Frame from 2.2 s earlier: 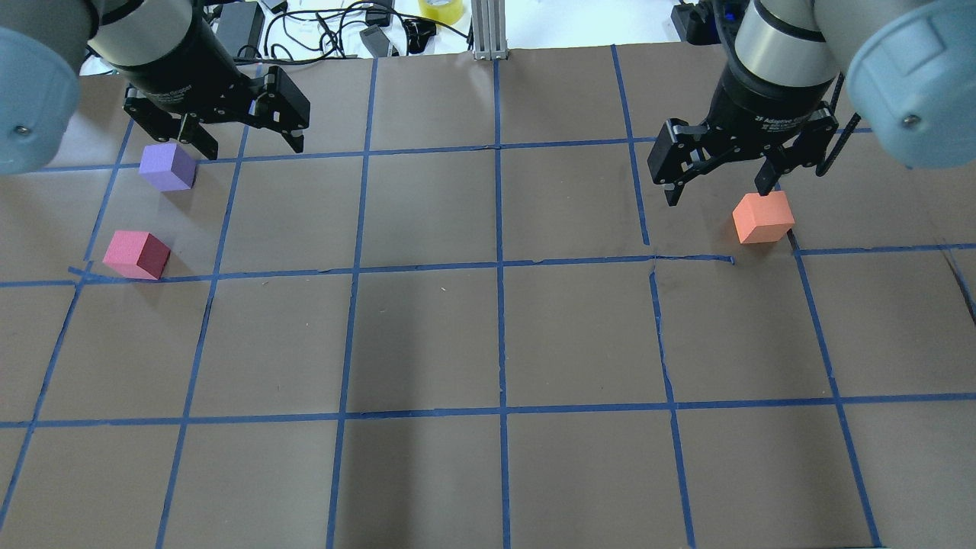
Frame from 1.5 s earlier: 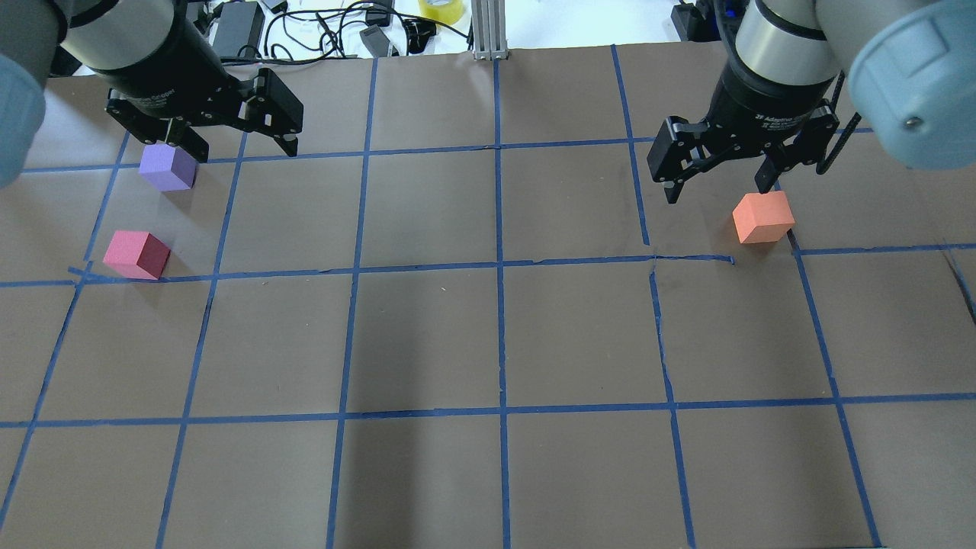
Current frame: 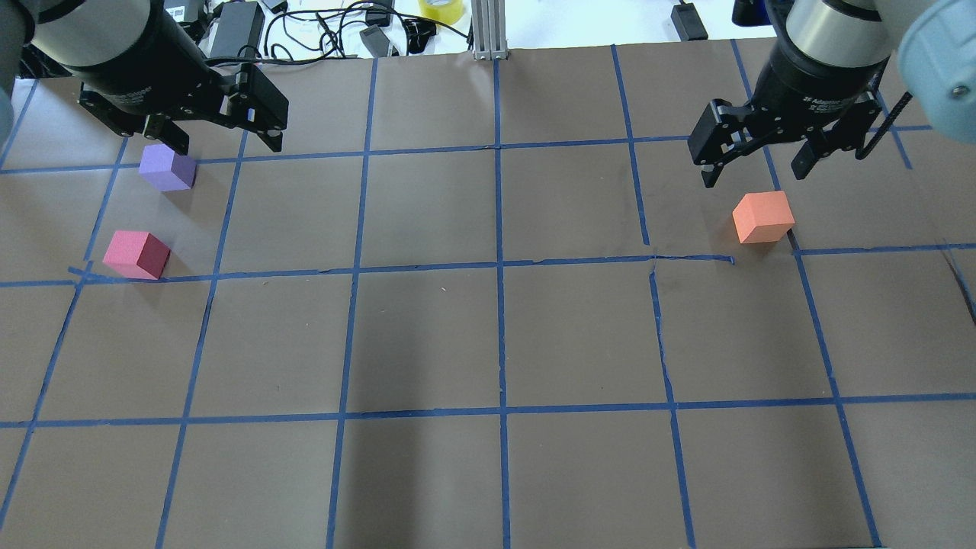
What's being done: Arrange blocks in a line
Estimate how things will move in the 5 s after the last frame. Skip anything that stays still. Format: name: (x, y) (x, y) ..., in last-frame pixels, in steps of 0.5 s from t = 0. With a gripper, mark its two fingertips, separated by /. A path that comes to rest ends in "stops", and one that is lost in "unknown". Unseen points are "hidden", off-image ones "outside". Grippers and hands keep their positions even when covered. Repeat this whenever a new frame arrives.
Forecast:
orange block: (764, 218) (764, 218) (764, 218) (764, 218) (764, 218) (764, 218) (764, 218) (766, 214) (768, 211) (729, 201) (652, 186)
robot's left gripper: (192, 148)/(278, 144) (190, 154)/(276, 150) (190, 172)/(275, 169) (189, 180)/(273, 178) (178, 181)/(266, 179) (185, 174)/(270, 172) (189, 175)/(270, 171) (199, 191)/(278, 186) (202, 197)/(279, 193) (197, 190)/(275, 186) (199, 178)/(277, 173)
robot's right gripper: (721, 175)/(803, 169) (770, 156)/(850, 155) (781, 151)/(850, 143) (759, 171)/(818, 162) (756, 204)/(810, 196) (754, 207)/(808, 200) (748, 208)/(800, 203) (740, 218)/(791, 213) (746, 215)/(782, 213) (737, 202)/(772, 202) (645, 179)/(682, 182)

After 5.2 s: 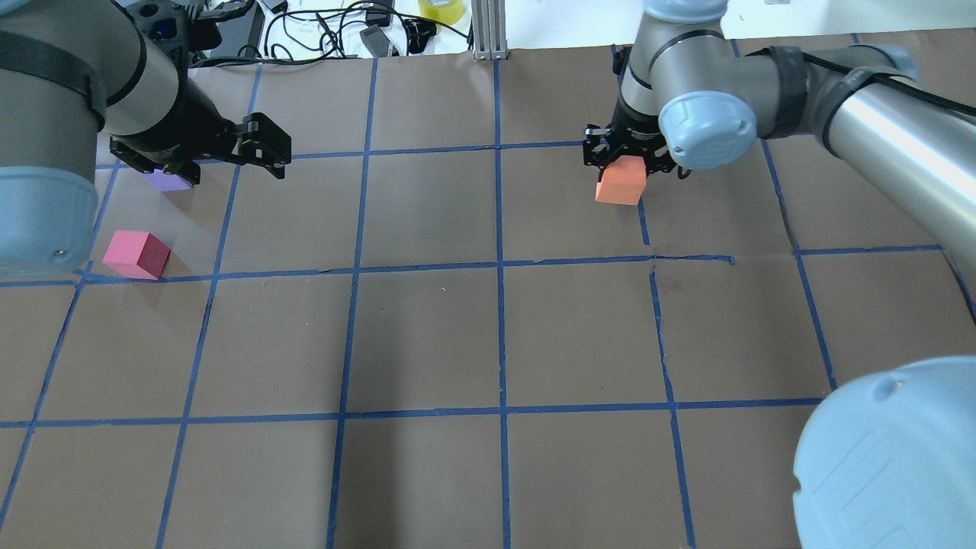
orange block: (621, 180) (566, 179) (512, 179) (480, 181) (473, 185) stops
robot's left gripper: (202, 176)/(279, 170) (206, 181)/(283, 176) (209, 195)/(285, 190) (207, 194)/(284, 190) (206, 193)/(283, 189) (207, 196)/(284, 191) (205, 197)/(282, 192) (200, 188)/(278, 183) (202, 190)/(279, 184) (209, 196)/(285, 190) (211, 197)/(285, 191)
robot's right gripper: (602, 177)/(638, 181) (509, 177)/(543, 180) (476, 179)/(509, 181) (464, 180)/(496, 180) (459, 187)/(490, 187) (460, 191)/(491, 191) (450, 187)/(500, 189) (446, 168)/(499, 173) (492, 131)/(556, 134) (610, 125)/(686, 123) (654, 190)/(729, 187)

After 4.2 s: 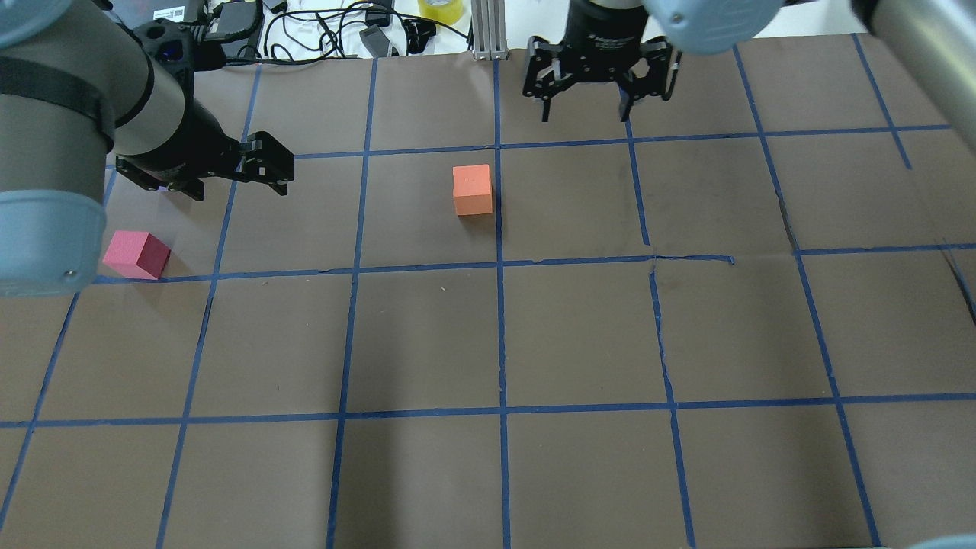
orange block: (473, 191) (473, 191) (473, 191) (473, 191) (473, 191) (473, 191) (473, 191) (473, 191) (453, 182) (373, 162) (255, 177)
robot's left gripper: (205, 192)/(282, 186) (209, 198)/(285, 193) (215, 184)/(288, 179) (269, 122)/(335, 117) (351, 114)/(408, 103) (409, 142)/(460, 128) (440, 167)/(489, 154) (451, 194)/(496, 182) (454, 187)/(484, 178) (355, 155)/(389, 147) (191, 157)/(228, 152)
robot's right gripper: (548, 117)/(619, 117) (644, 162)/(721, 160) (658, 191)/(734, 187) (665, 174)/(743, 170) (668, 187)/(749, 184) stops

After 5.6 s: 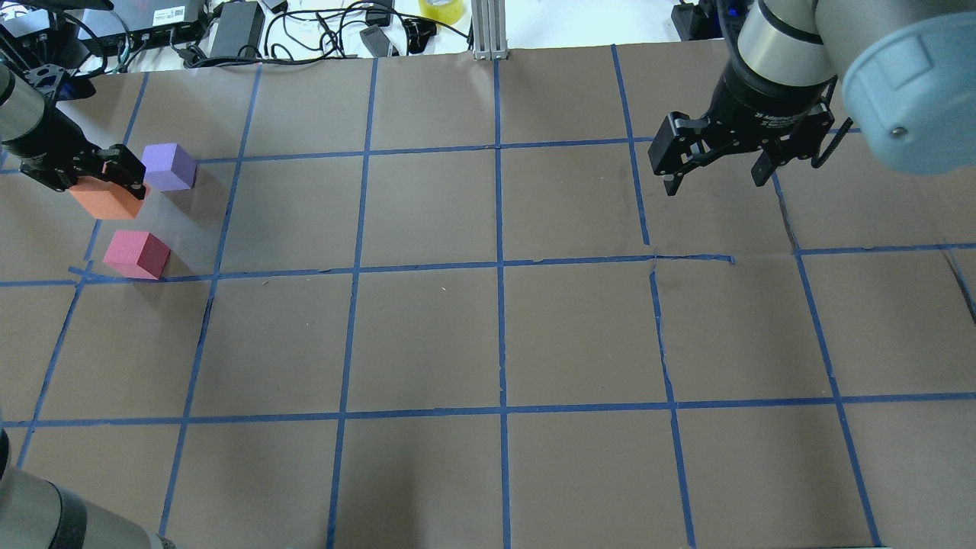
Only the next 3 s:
orange block: (108, 195) (121, 199) (131, 202) (140, 207) (149, 213) stops
robot's left gripper: (106, 197)/(140, 193) (116, 198)/(148, 195) (129, 202)/(160, 200) (136, 206)/(166, 204) (142, 212)/(173, 211) (110, 200)/(162, 196) (124, 171)/(188, 167)

